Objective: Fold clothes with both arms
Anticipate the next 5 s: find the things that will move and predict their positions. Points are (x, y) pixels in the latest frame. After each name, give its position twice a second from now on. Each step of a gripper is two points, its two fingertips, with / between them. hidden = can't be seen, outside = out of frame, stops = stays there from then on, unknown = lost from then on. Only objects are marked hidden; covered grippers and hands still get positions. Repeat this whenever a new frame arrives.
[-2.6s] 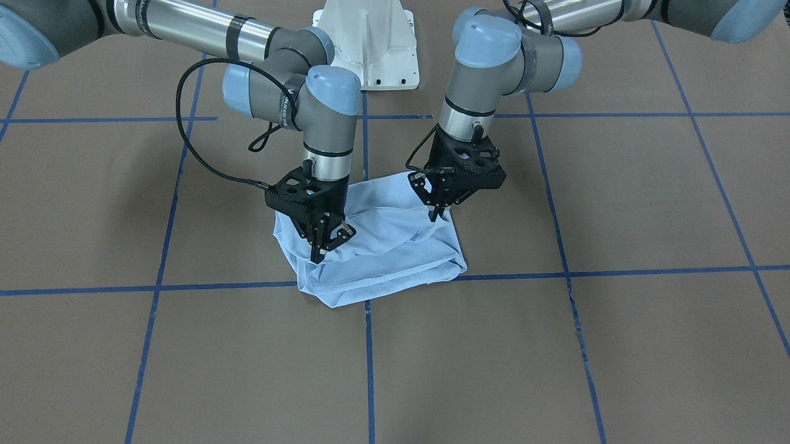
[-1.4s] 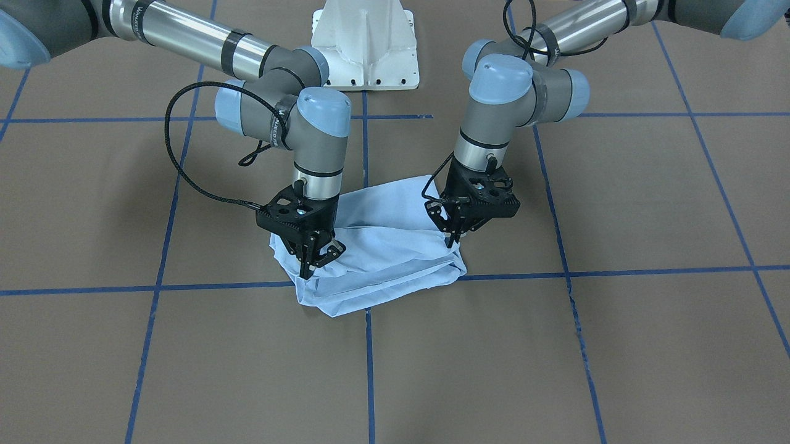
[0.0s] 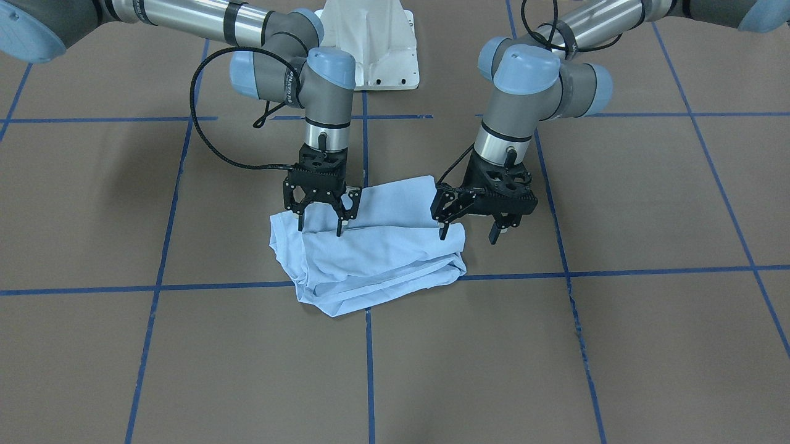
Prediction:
robot's left gripper: (490, 243)/(444, 239) (490, 243)/(444, 239) (490, 243)/(444, 239) (489, 242)/(443, 238) (489, 242)/(443, 238) (489, 242)/(443, 238) (488, 242)/(443, 238) (484, 243)/(440, 239) (458, 231)/(425, 230) (448, 230)/(432, 230) (448, 236)/(443, 235)
robot's right gripper: (337, 239)/(302, 234) (330, 242)/(298, 238) (313, 247)/(306, 246) (300, 266)/(299, 266) (304, 297)/(303, 297) (312, 315)/(311, 315) (323, 327)/(309, 323) (353, 332)/(301, 323) (342, 328)/(287, 321) (339, 328)/(284, 321) (335, 329)/(281, 321)

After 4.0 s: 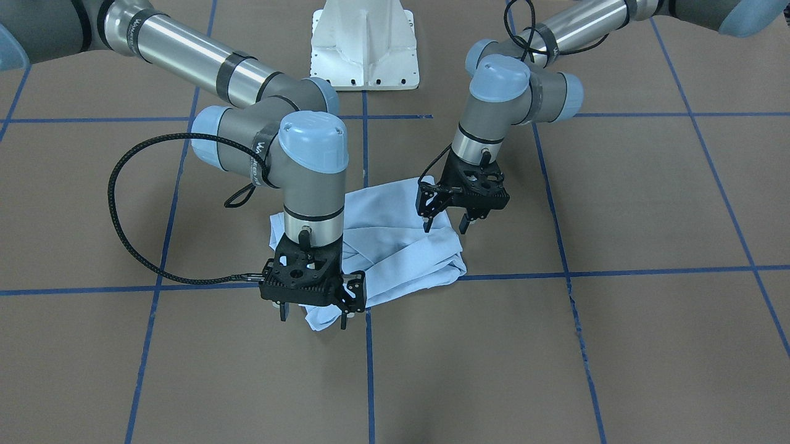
light blue garment: (369, 249) (369, 249) (369, 249) (374, 251) (383, 255) (391, 259) stops
robot's left gripper: (459, 231)/(425, 230) (448, 230)/(432, 230) (448, 235)/(442, 235) (466, 253)/(465, 253) (495, 284)/(494, 284) (524, 293)/(495, 290) (559, 293)/(512, 283) stops
robot's right gripper: (342, 328)/(287, 321) (339, 328)/(284, 321) (335, 329)/(281, 321) (331, 326)/(276, 319) (319, 319)/(264, 313) (335, 312)/(280, 306) (371, 266)/(325, 258) (378, 248)/(341, 241) (381, 256)/(346, 250) (384, 254)/(353, 249) (374, 255)/(361, 253)

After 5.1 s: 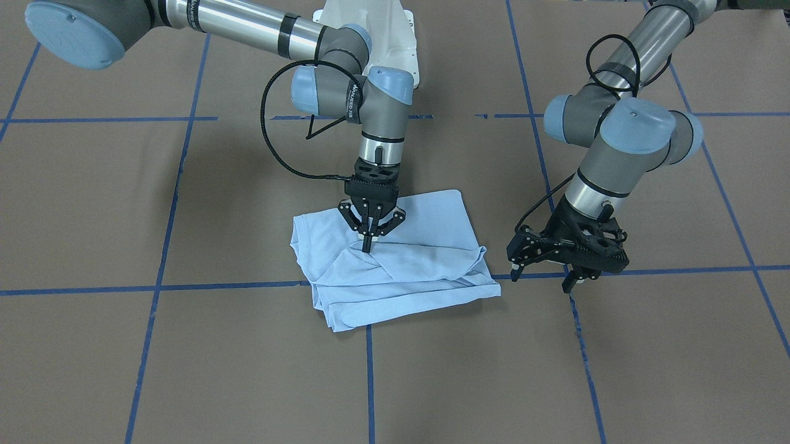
robot's left gripper: (562, 290)/(515, 279) (562, 290)/(515, 279) (561, 290)/(514, 279) (560, 289)/(513, 279) (557, 287)/(510, 278) (505, 267)/(462, 263) (459, 249)/(426, 250) (443, 256)/(430, 257) (461, 279)/(460, 279) (486, 312)/(484, 312) (512, 316)/(480, 315)
robot's right gripper: (370, 255)/(365, 254) (358, 271)/(358, 271) (350, 310)/(350, 310) (359, 333)/(359, 333) (352, 363)/(344, 362) (369, 375)/(315, 366) (358, 370)/(298, 361) (352, 370)/(293, 361) (351, 369)/(292, 360) (345, 368)/(288, 359) (344, 364)/(287, 356)

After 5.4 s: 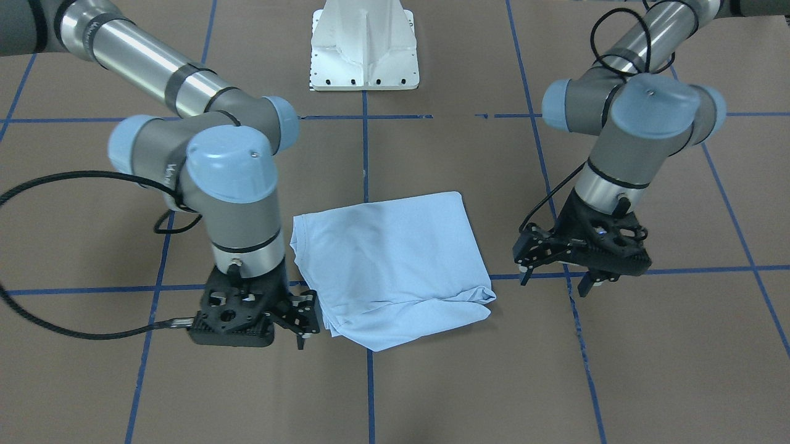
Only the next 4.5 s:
robot's left gripper: (574, 296)/(521, 285) (753, 243)/(681, 226) outside/(789, 185) outside outside/(772, 142) outside/(774, 151) outside/(774, 146) outside/(788, 135) outside outside
robot's right gripper: (315, 351)/(255, 347) (69, 330)/outside outside outside outside stops

